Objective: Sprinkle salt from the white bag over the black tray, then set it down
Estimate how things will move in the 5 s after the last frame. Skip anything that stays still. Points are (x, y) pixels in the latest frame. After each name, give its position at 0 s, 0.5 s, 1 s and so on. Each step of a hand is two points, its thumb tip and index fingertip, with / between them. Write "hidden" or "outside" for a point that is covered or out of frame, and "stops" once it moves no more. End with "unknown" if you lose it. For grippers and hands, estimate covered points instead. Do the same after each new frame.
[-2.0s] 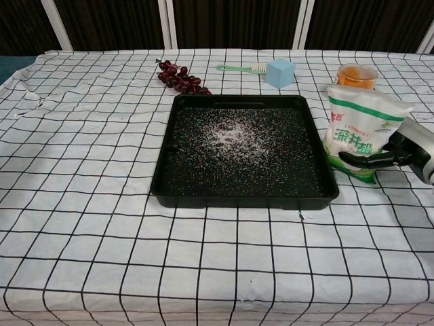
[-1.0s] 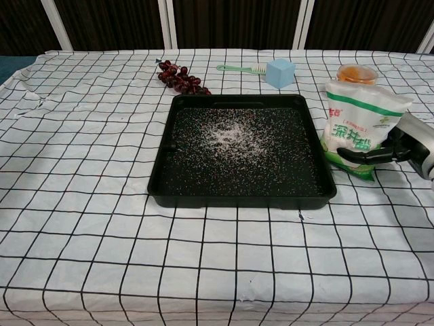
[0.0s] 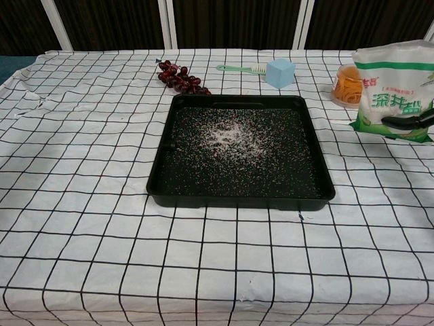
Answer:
white and green salt bag: (397, 93) (380, 101) (350, 87) (334, 92) (330, 91) (328, 85) (334, 80) (336, 80) (332, 78) (323, 77) (308, 69)
right robot hand: (382, 121)/(392, 92) (371, 130)/(373, 98) (352, 117)/(344, 85) (341, 121)/(328, 90) (339, 117)/(323, 89) (338, 110)/(321, 82) (344, 102)/(325, 76) (345, 100)/(326, 76) (341, 98)/(322, 73) (332, 99)/(314, 73) (312, 98)/(302, 68)

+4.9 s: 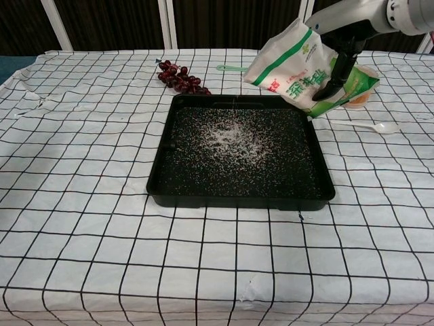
white and green salt bag: (307, 71) (309, 60) (348, 56) (370, 82) (372, 98) (360, 110) (351, 120) (350, 125) stops
right robot hand: (313, 99)/(301, 69) (308, 92)/(304, 60) (336, 87)/(342, 56) (356, 110)/(365, 81) (355, 122)/(367, 95) (343, 130)/(355, 104) (334, 139)/(347, 113) (332, 138)/(347, 113) (336, 134)/(350, 106) (343, 130)/(359, 89) (361, 109)/(358, 77)

